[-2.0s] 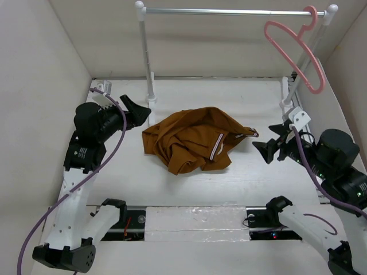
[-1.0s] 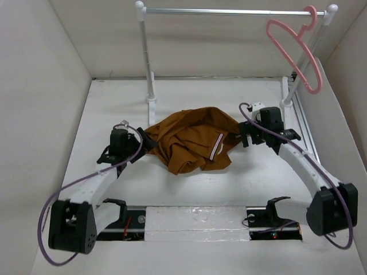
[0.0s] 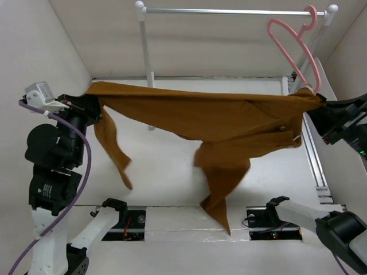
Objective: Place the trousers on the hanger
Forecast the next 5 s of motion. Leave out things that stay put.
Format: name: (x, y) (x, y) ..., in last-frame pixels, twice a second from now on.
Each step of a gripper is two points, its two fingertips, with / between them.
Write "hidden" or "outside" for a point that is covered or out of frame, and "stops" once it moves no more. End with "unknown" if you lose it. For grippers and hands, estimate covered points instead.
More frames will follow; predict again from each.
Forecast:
brown trousers: (209, 126) (207, 137) (215, 143) (215, 143) (215, 143) (199, 137) (200, 142) (204, 147) (207, 149) (207, 149) (208, 152)
robot's left gripper: (93, 88)/(95, 87) (121, 88)/(136, 83) (181, 150)/(189, 152) (205, 200)/(218, 209) (216, 207)/(217, 208) (173, 156)/(175, 156) (113, 120)/(115, 119) (109, 110)/(117, 106) (132, 130)/(139, 126) (123, 147)/(130, 138) (126, 146)/(133, 138)
robot's right gripper: (305, 97)/(306, 96) (264, 95)/(264, 94) (258, 108)/(258, 108) (254, 154)/(268, 154) (253, 153)/(264, 155) (270, 144)/(270, 144) (313, 139)/(313, 139) (315, 152)/(328, 160) (236, 141)/(236, 141) (188, 162)/(195, 153) (195, 185)/(195, 185)

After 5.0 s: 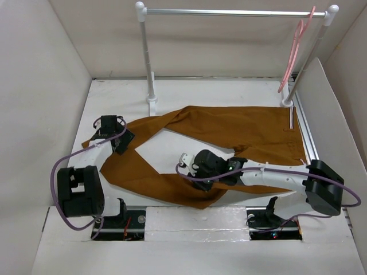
robot's left gripper: (127, 147)/(134, 138) (135, 142)/(141, 135) (135, 142)/(145, 137) (136, 136)/(137, 135) (118, 76)/(129, 71) (129, 124)/(135, 123) (139, 132)/(147, 131) (141, 130)/(143, 130) (108, 93)/(111, 92) (113, 134)/(125, 128) (103, 109)/(114, 100)
robot's right gripper: (195, 189)/(196, 187) (193, 188)/(194, 187) (191, 170)/(195, 163) (196, 159)/(201, 152) (199, 152)/(204, 144) (199, 159)/(200, 157) (196, 161)/(200, 156) (197, 159)/(201, 153) (198, 158)/(203, 151) (199, 157)/(199, 156) (151, 181)/(152, 169)

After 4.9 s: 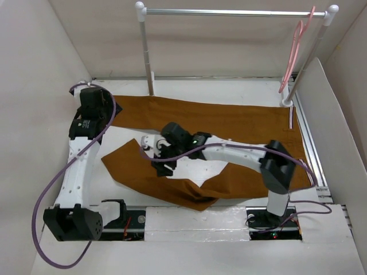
robot's left gripper: (105, 116)/(116, 106) (103, 106)/(114, 96) (96, 110)/(108, 100) (93, 108)/(105, 99) (90, 106)/(103, 98) (119, 131)/(133, 126) (152, 133)/(167, 136) (154, 139)/(160, 141) (142, 143)/(143, 142) (67, 140)/(68, 138) (77, 149)/(85, 132)
robot's right gripper: (158, 176)/(159, 165) (142, 186)/(142, 177) (145, 181)/(145, 181) (152, 131)/(152, 131) (138, 165)/(138, 162) (176, 174)/(177, 159) (195, 164)/(198, 157) (202, 161)/(205, 153) (207, 155)/(210, 148) (210, 151)/(216, 142) (224, 145)/(224, 145)

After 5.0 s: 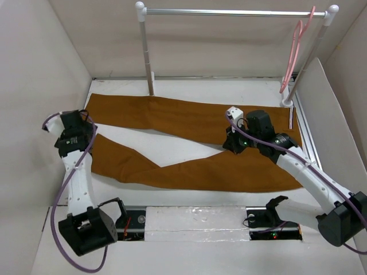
brown trousers: (201, 145) (201, 145) (200, 145) (199, 145) (197, 143) (195, 142) stops
robot's left gripper: (79, 147)/(88, 131) (105, 148)/(117, 138) (111, 144)/(118, 140) (103, 145)/(105, 144) (86, 130)/(87, 128) (96, 134)/(104, 122) (126, 141)/(134, 135) (133, 144)/(141, 138) (143, 137)/(151, 131) (145, 137)/(153, 132) (132, 146)/(140, 140)
robot's right gripper: (222, 146)/(223, 146) (213, 153)/(216, 150) (214, 157)/(218, 153) (226, 148)/(231, 145) (253, 136)/(263, 134) (273, 146)/(273, 146) (285, 162)/(296, 172) (286, 157)/(298, 167) (302, 137)/(316, 147) (291, 172)/(302, 185) (295, 181)/(295, 181)

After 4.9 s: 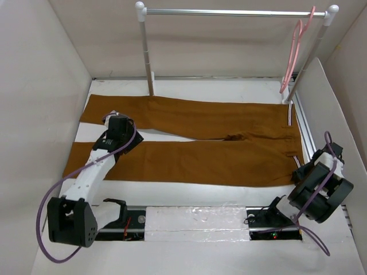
robot's left gripper: (133, 144)/(141, 138) (112, 162)/(117, 154) (90, 187)/(93, 177) (92, 180)/(92, 179) (84, 160)/(84, 159) (90, 181)/(93, 174) (95, 183)/(98, 175) (98, 180)/(101, 173) (100, 160)/(104, 154) (90, 166)/(94, 156) (93, 161)/(94, 159)
robot's right gripper: (293, 180)/(297, 184) (295, 168)/(295, 168) (286, 164)/(286, 164) (290, 165)/(290, 165) (296, 164)/(296, 164) (293, 163)/(293, 163) (292, 162)/(292, 162) (294, 163)/(294, 163) (294, 161)/(294, 161) stops

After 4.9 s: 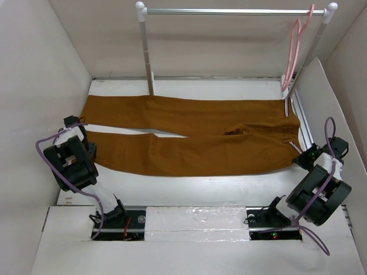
brown trousers: (192, 136) (196, 128) (198, 121) (198, 119) (198, 118) (198, 118) (198, 118) (207, 125) (212, 139) (213, 145) (213, 145)
robot's left gripper: (93, 162)/(94, 159) (83, 148)/(84, 147) (78, 123)/(79, 121) (93, 99)/(94, 98) (90, 95)/(97, 85) (100, 131)/(107, 122) (107, 121)/(108, 120) (107, 127)/(108, 126) (96, 142)/(99, 138) (96, 147)/(100, 143) (94, 140)/(96, 138)
robot's right gripper: (295, 160)/(295, 160) (298, 153)/(298, 153) (299, 128)/(299, 128) (294, 105)/(294, 105) (291, 91)/(302, 100) (284, 120)/(291, 124) (273, 130)/(281, 138) (289, 134)/(289, 134) (298, 148)/(307, 159) (265, 147)/(269, 149) (252, 152)/(263, 152)

